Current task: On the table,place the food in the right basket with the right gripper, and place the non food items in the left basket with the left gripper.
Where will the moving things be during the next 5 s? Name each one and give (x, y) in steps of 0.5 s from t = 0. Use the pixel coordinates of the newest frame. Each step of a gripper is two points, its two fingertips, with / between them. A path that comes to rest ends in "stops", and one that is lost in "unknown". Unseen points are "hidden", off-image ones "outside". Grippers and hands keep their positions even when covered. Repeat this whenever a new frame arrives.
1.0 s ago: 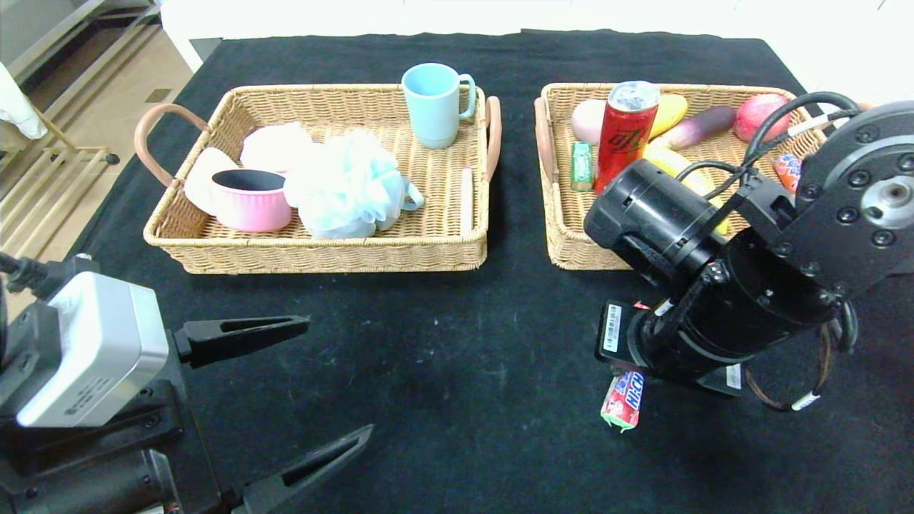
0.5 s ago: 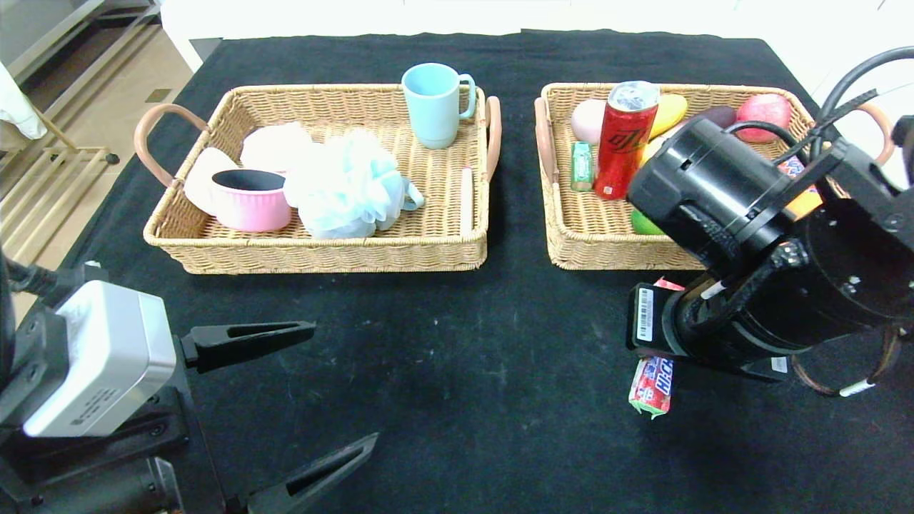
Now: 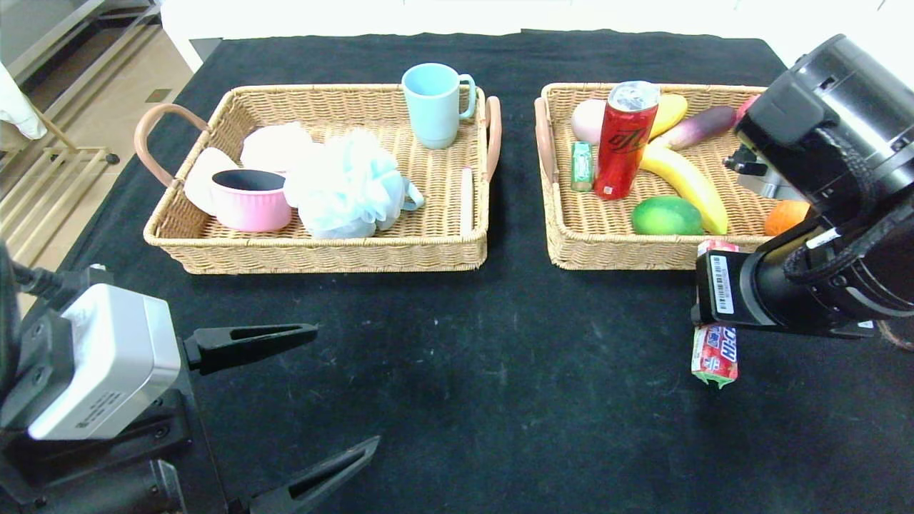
Hi-Chew candy pack: (715, 313) (752, 278) (775, 221) (772, 179) (763, 149) (748, 162) (736, 198) (745, 198) stops
robot's left gripper: (314, 331)/(372, 439) (313, 331)/(372, 439) (315, 333)/(372, 444) (317, 335)/(375, 449) (320, 338)/(376, 453) (321, 339)/(377, 456) (321, 340)/(377, 456) (320, 337)/(377, 455) (248, 292)/(329, 383) (111, 345)/(203, 446) outside
robot's right gripper: (699, 314)/(717, 316) (734, 284)/(752, 285) (761, 227)/(779, 227) (757, 186)/(774, 185) (748, 157)/(764, 157) (737, 161)/(752, 161) (718, 164)/(769, 162) (722, 162)/(796, 159) (786, 210)/(886, 203) outside outside

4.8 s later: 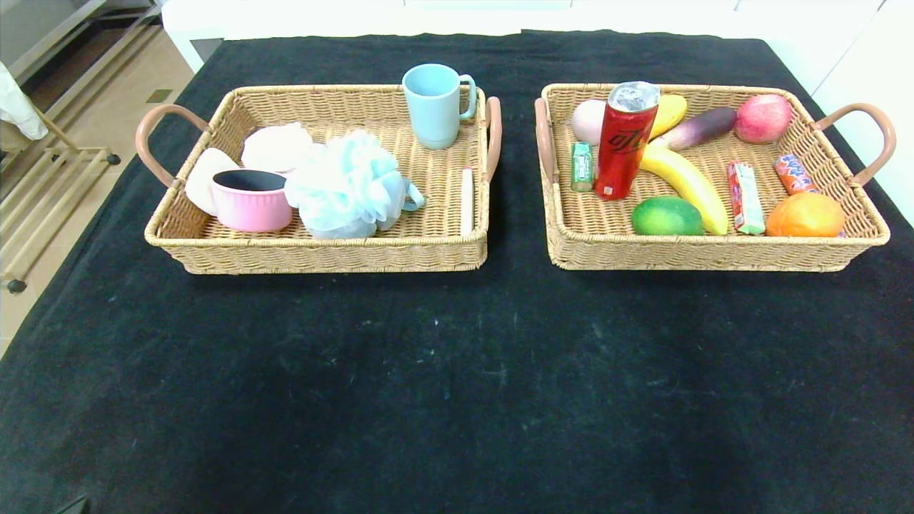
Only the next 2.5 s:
robot's left gripper: outside/(86, 493) outside outside outside outside outside

